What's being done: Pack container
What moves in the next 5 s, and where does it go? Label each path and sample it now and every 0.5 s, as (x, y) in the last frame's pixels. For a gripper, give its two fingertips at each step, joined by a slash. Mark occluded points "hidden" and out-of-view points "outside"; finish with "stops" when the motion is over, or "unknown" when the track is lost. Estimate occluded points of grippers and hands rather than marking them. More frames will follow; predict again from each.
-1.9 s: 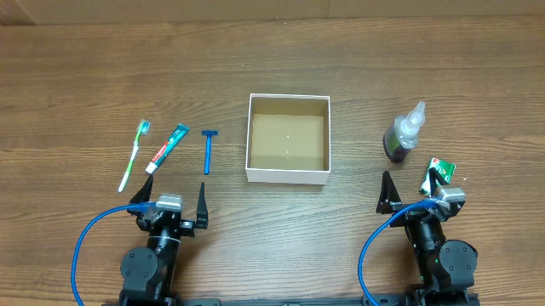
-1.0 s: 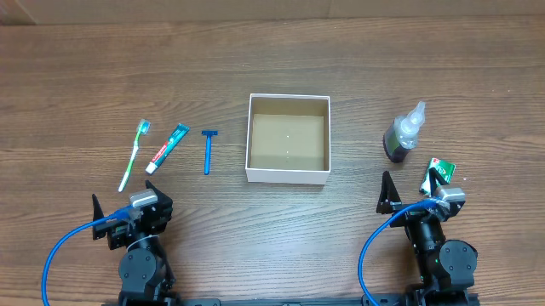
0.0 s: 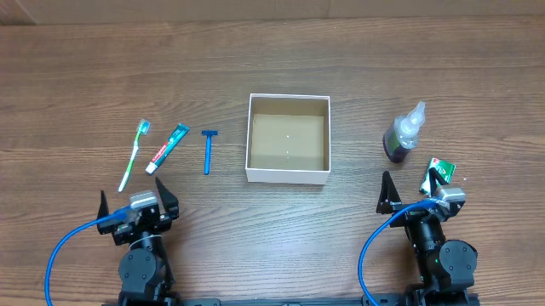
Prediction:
clear pump bottle with dark liquid: (403, 135) (403, 135) (403, 135) (403, 135) (403, 135) (407, 133) (364, 96) (277, 125) (284, 118) (273, 124) (277, 124)
robot's left gripper: (104, 191)/(154, 180) (114, 190)/(167, 183) (135, 178)/(186, 170) (137, 172)/(188, 164) stops
robot's right gripper: (386, 174)/(429, 171) (402, 159)/(451, 160) (399, 119)/(446, 122) (385, 138)/(425, 135) (392, 135)/(418, 133) (397, 134)/(414, 133) (358, 98)/(380, 96) (267, 121)/(286, 118) (276, 113)/(293, 111) (260, 118)/(287, 114) (385, 80)/(431, 104)

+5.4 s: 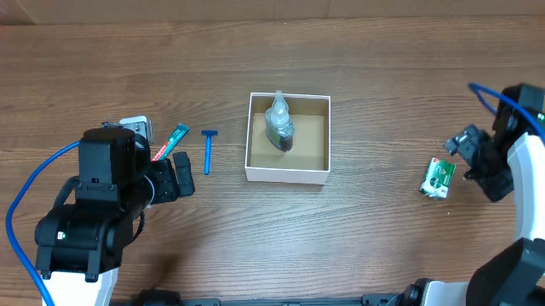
green soap packet: (438, 178) (438, 178) (436, 177) (437, 159) (324, 123) (310, 131) (299, 137) stops
blue razor: (208, 150) (208, 150) (208, 150) (208, 150) (208, 150) (208, 150) (208, 150) (208, 150) hidden hidden (281, 167)
robot's left gripper: (137, 171)/(187, 162) (137, 171)/(187, 162) (137, 171)/(187, 162) (137, 171)/(187, 163) (137, 174)/(187, 166) (136, 174)/(187, 165) (180, 149)/(220, 144) (201, 152)/(218, 150) (207, 123)/(207, 123) (311, 137)/(311, 137) (227, 93)/(279, 110)
robot's right gripper: (453, 156)/(485, 189) (424, 178)/(460, 199) (419, 179)/(442, 189) (424, 159)/(443, 166) (313, 123)/(332, 120) (349, 96)/(396, 105) (387, 148)/(430, 166) (387, 154)/(430, 170) (390, 149)/(434, 165) (404, 146)/(446, 165) (404, 147)/(446, 166)

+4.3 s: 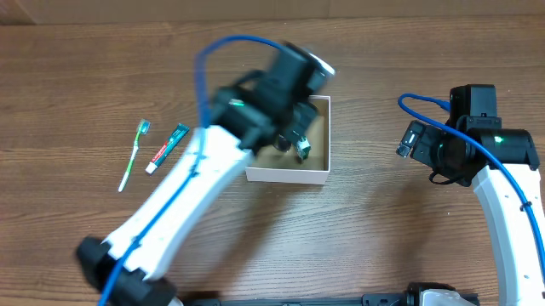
teal toothpaste tube: (168, 148) (168, 148) (168, 148) (171, 149) (175, 151) hidden (305, 154) stops
green and white toothbrush: (134, 155) hidden hidden hidden hidden (134, 155) (134, 155) (134, 155) (139, 150) (176, 137) (260, 135)
robot's left gripper: (291, 104)/(292, 105) (280, 133)/(304, 153) (117, 118)/(164, 116) (158, 151)/(191, 152) (175, 153)/(176, 153) (316, 138)/(317, 138) (171, 79)/(211, 86) (118, 170)/(147, 160) (133, 157)/(135, 156) (163, 116)/(163, 116) (298, 143)/(298, 143)

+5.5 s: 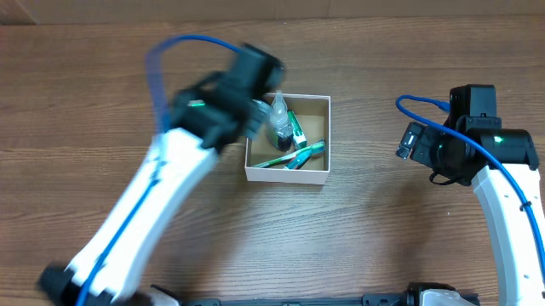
robot's left gripper: (233, 98)/(251, 108) (128, 99)/(177, 97) (105, 126)/(164, 125) (117, 235)/(174, 236) (117, 235)/(174, 236) (117, 235)/(174, 236) (117, 235)/(174, 236) (119, 227)/(175, 228) (140, 167)/(192, 176) (153, 176)/(200, 185) (153, 176)/(200, 185)
robot's right gripper: (403, 146)/(446, 165) (375, 106)/(418, 113) (413, 133)/(463, 141) (409, 181)/(457, 190) (410, 191)/(456, 198) (392, 171)/(435, 172) stops

